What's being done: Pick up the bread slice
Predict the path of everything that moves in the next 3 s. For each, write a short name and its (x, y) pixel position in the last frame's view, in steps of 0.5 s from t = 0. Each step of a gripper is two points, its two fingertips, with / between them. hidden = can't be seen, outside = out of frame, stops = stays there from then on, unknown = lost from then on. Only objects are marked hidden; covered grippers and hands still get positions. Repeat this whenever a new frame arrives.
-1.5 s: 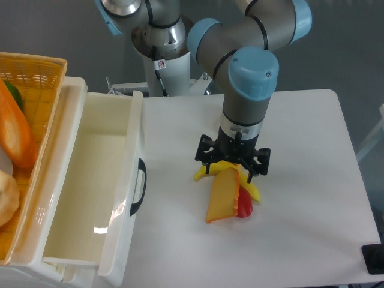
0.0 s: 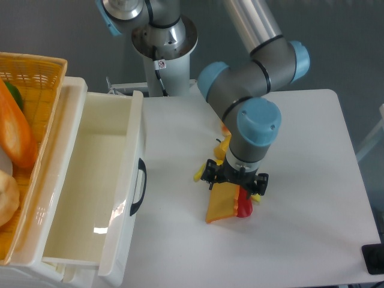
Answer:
bread slice: (223, 196) (223, 196) (223, 197) (221, 200) (219, 194) (217, 182) (214, 171)
black robot gripper: (211, 190)/(248, 199) (214, 194)/(250, 203) (218, 198)/(245, 205) (221, 203)/(232, 206) (221, 196)/(226, 197) (218, 183)/(223, 185) (216, 170)/(219, 172)

